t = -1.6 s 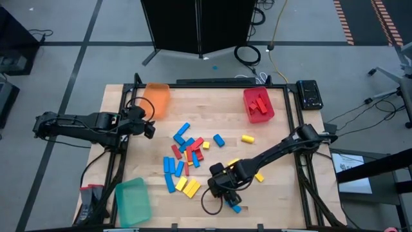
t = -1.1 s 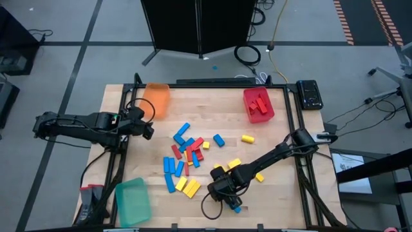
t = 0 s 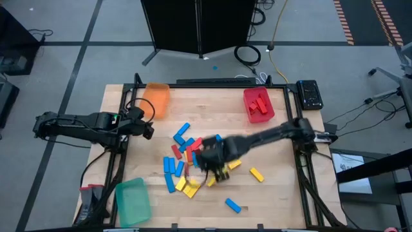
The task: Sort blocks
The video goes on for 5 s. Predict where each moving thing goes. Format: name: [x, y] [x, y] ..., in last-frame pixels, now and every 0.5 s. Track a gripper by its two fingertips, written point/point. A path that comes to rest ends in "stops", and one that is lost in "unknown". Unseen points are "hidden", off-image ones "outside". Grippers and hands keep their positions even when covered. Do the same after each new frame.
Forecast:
robot's right gripper: [210, 163]/[209, 160] [234, 102]/[235, 100] [251, 99]/[253, 97] [254, 100]/[256, 98] [244, 101]/[250, 96] [212, 116]/[213, 107] [201, 151]/[200, 142] [199, 162]/[197, 153] [198, 164]/[197, 155] [199, 161]/[199, 154] [200, 154]/[200, 154]

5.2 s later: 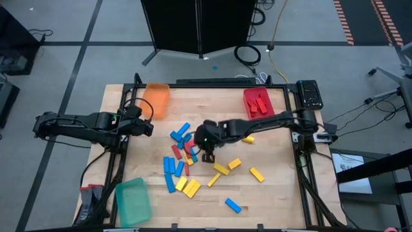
robot's right gripper: [199, 145]/[199, 145] [227, 103]/[227, 103] [244, 99]/[244, 99] [248, 93]/[248, 93] [243, 96]/[248, 94] [208, 122]/[210, 118] [195, 137]/[195, 129] [194, 144]/[194, 136] [197, 143]/[197, 136] [199, 144]/[198, 138] [201, 142]/[201, 138]

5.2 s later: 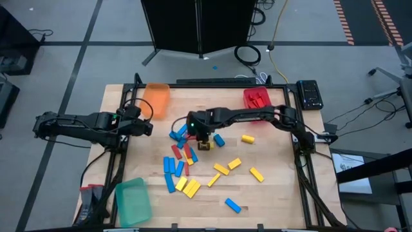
red block: [193, 137] [213, 126] [233, 115] [252, 104] [253, 105] [253, 105] [253, 105] [253, 105] [253, 105] hidden hidden
robot's left gripper: [141, 114]/[151, 119] [141, 114]/[151, 119] [141, 113]/[150, 118] [141, 114]/[150, 118] [141, 114]/[151, 119] [140, 113]/[150, 118] [141, 114]/[151, 119] [141, 114]/[151, 120] [162, 122]/[167, 132] [179, 133]/[178, 145] [190, 140]/[184, 150]
robot's right gripper: [197, 137]/[197, 133] [224, 119]/[225, 116] [255, 103]/[258, 100] [254, 103]/[257, 101] [250, 108]/[257, 103] [210, 115]/[213, 110] [191, 143]/[195, 137] [184, 151]/[186, 141] [192, 146]/[193, 135] [234, 134]/[234, 121] [244, 122]/[246, 110]

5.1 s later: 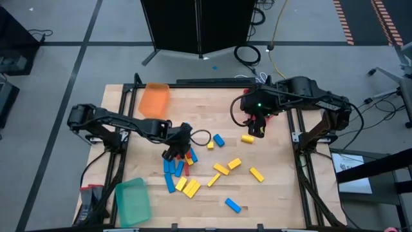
red block: [187, 151] hidden hidden [202, 110] [199, 100] [195, 83] hidden [272, 128] [272, 128] hidden [273, 126]
robot's left gripper: [190, 142]/[183, 151] [194, 147]/[185, 155] [190, 151]/[187, 153] [201, 126]/[200, 130] [191, 82]/[192, 86] [196, 80]/[196, 85] [201, 84]/[201, 85] [199, 94]/[199, 95] [193, 100]/[194, 106] [191, 94]/[193, 102] [190, 95]/[192, 103]
robot's right gripper: [244, 122]/[247, 109] [244, 122]/[247, 110] [244, 122]/[247, 110] [246, 121]/[248, 108] [231, 106]/[234, 92] [207, 89]/[212, 75] [202, 92]/[206, 78] [246, 121]/[251, 110] [274, 131]/[282, 128] [274, 133]/[283, 131] [280, 118]/[289, 119]

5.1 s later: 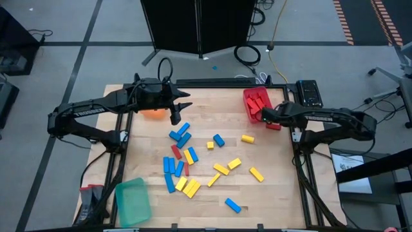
red block: [273, 126] [273, 127] [264, 132] [255, 137] [254, 138] [254, 139] hidden hidden hidden [253, 105] [253, 105]
yellow block: [248, 139] [248, 139] [244, 140] [240, 141] [235, 140] stops
robot's right gripper: [281, 118]/[290, 120] [280, 122]/[289, 124] [265, 129]/[274, 129] [258, 136]/[265, 134] [248, 135]/[255, 134] [247, 137]/[253, 134] [250, 142]/[255, 139] [249, 140]/[251, 139] [249, 107]/[251, 106] [260, 99]/[262, 98] [258, 103]/[263, 102]

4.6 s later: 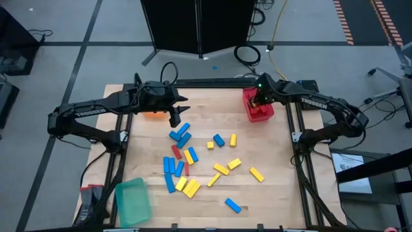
red block: [176, 152] [176, 152] [176, 152] [176, 152] [176, 152] [176, 152] hidden hidden [185, 130] [189, 101] [190, 96]
robot's left gripper: [188, 100]/[190, 107] [188, 99]/[190, 107] [187, 101]/[188, 109] [165, 128]/[165, 136] [174, 144]/[171, 151] [180, 149]/[176, 154] [181, 153]/[176, 158] [179, 153]/[177, 155] [191, 125]/[191, 129] [185, 88]/[186, 92] [189, 88]/[190, 93]
robot's right gripper: [258, 99]/[261, 99] [257, 103]/[263, 101] [238, 94]/[242, 92] [222, 130]/[223, 124] [220, 134]/[222, 128] [228, 136]/[230, 130] [231, 136]/[232, 131] [231, 136]/[232, 131] [231, 133]/[232, 127] [214, 114]/[216, 107] [208, 100]/[209, 93]

